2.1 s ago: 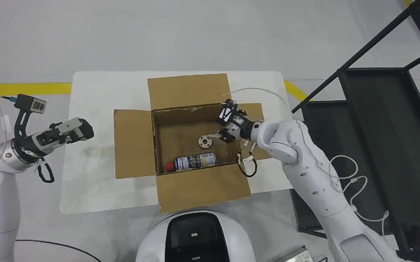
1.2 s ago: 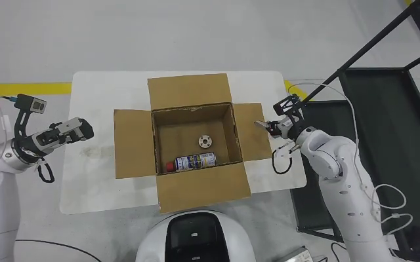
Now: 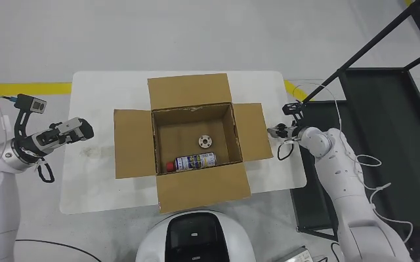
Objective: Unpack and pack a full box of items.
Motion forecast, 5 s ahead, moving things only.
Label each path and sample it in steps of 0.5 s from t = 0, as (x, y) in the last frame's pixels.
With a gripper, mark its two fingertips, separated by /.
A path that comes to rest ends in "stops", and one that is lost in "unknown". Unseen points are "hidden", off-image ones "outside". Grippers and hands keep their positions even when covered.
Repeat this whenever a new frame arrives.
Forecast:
dark metal cylinder: (275, 132) (277, 127) (279, 122) (260, 115) (230, 122) (212, 129) (201, 130) (190, 134) stops
robot's left gripper: (94, 125)/(78, 121) (94, 125)/(78, 121) (94, 125)/(78, 121) (94, 125)/(78, 121) (94, 125)/(78, 121) (94, 125)/(78, 121) (94, 125)/(78, 121) (94, 125)/(78, 121) (94, 125)/(78, 121) (95, 125)/(78, 121) (100, 136)/(87, 130)
robot's right gripper: (266, 130)/(292, 125) (266, 130)/(288, 126) (271, 122)/(282, 120) (263, 105)/(274, 99) (218, 120)/(228, 111) (213, 125)/(222, 116) (209, 127)/(218, 117) (179, 135)/(186, 123) (181, 135)/(187, 124) (175, 140)/(190, 112) (192, 142)/(207, 115)

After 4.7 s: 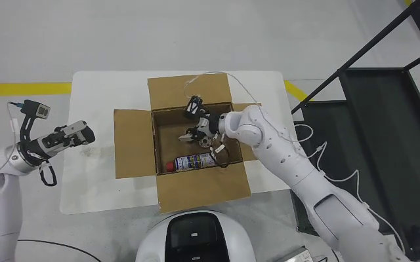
robot's left gripper: (96, 130)/(83, 123) (111, 135)/(100, 129) (129, 123)/(112, 112) (151, 117)/(134, 108) (167, 121)/(159, 111) (172, 125)/(172, 116) (166, 124)/(167, 117) (167, 130)/(173, 124) (140, 101)/(135, 88) (134, 97)/(136, 89) (134, 98)/(136, 89)
robot's right gripper: (180, 142)/(194, 111) (202, 135)/(215, 116) (201, 135)/(215, 116) (252, 106)/(258, 109) (262, 115)/(266, 125) (269, 112)/(259, 118) (218, 135)/(219, 133) (207, 143)/(217, 136) (218, 137)/(223, 132) (244, 151)/(246, 151) (244, 150)/(246, 151)

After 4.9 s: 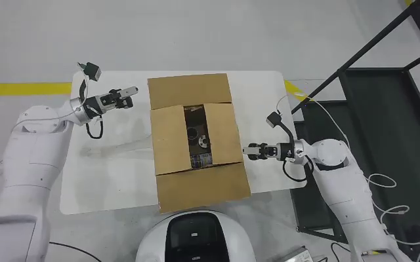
robot's left gripper: (135, 97)/(136, 89) (143, 93)/(145, 81) (151, 87)/(156, 72) (155, 80)/(154, 63) (161, 82)/(152, 70) (166, 104)/(160, 98) (167, 116)/(166, 113) (165, 122)/(166, 121) (160, 123)/(160, 121) (152, 126)/(148, 124) (155, 129)/(151, 127)
robot's right gripper: (244, 150)/(246, 151) (260, 143)/(261, 153) (250, 159)/(256, 171) (255, 158)/(249, 177) (256, 135)/(250, 154) (250, 167)/(250, 180) (250, 169)/(240, 183) (247, 142)/(234, 157) (230, 131)/(228, 139) (225, 121)/(228, 131) (236, 122)/(233, 133)

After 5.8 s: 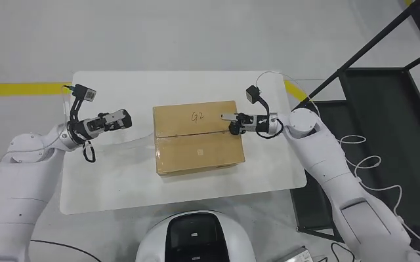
clear tape strip: (119, 146) (119, 146) (119, 146) (119, 146) (119, 146) (119, 146) (119, 146) (119, 146) (119, 146) (120, 143) (125, 137)
robot's left gripper: (133, 116)/(122, 114) (129, 115)/(116, 111) (128, 113)/(112, 105) (134, 137)/(113, 125) (135, 137)/(113, 124) (135, 148)/(105, 137) (134, 147)/(102, 136) (138, 151)/(110, 138) (136, 149)/(110, 135) (123, 141)/(119, 139) (118, 130)/(118, 130)

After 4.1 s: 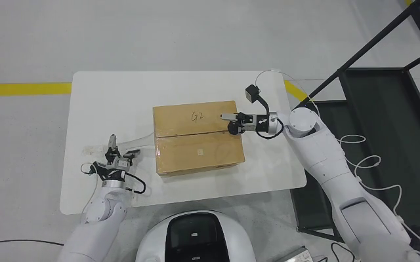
clear tape strip: (119, 146) (121, 142) (127, 135) (139, 127) (148, 127) (159, 128) (168, 129) (172, 130) (179, 133) (186, 136) (189, 136)
robot's left gripper: (135, 148)/(110, 135) (120, 140)/(119, 140) (123, 126)/(122, 126) (150, 118)/(150, 117) (162, 121)/(162, 121) (177, 124)/(177, 124) (183, 126)/(183, 126) (180, 128)/(190, 118) (192, 131)/(208, 124) (209, 129)/(229, 125) (224, 126)/(240, 122)
robot's right gripper: (222, 115)/(228, 127) (222, 115)/(228, 127) (222, 115)/(228, 127) (222, 115)/(228, 127) (222, 115)/(228, 127) (222, 115)/(228, 127) (222, 115)/(228, 127) (224, 112)/(229, 124) (254, 106)/(251, 121) (260, 107)/(257, 123) (264, 107)/(260, 123)

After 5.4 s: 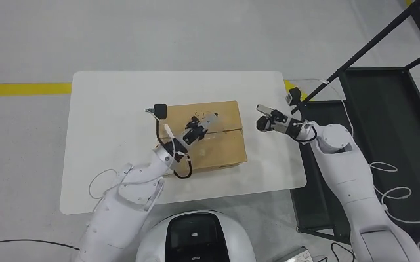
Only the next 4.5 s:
robot's left gripper: (204, 119)/(217, 115) (167, 130)/(176, 127) (132, 135)/(132, 123) (112, 137)/(106, 121) (108, 136)/(95, 118) (93, 133)/(79, 110) (90, 132)/(74, 109) (82, 132)/(62, 110) (78, 132)/(57, 112) (77, 132)/(61, 113)
robot's right gripper: (258, 106)/(256, 121) (244, 105)/(245, 117) (238, 110)/(241, 119) (200, 125)/(210, 126) (193, 128)/(204, 128) (178, 136)/(189, 137) (148, 138)/(163, 138) (145, 134)/(164, 138) (162, 126)/(182, 131) (187, 131)/(207, 136)

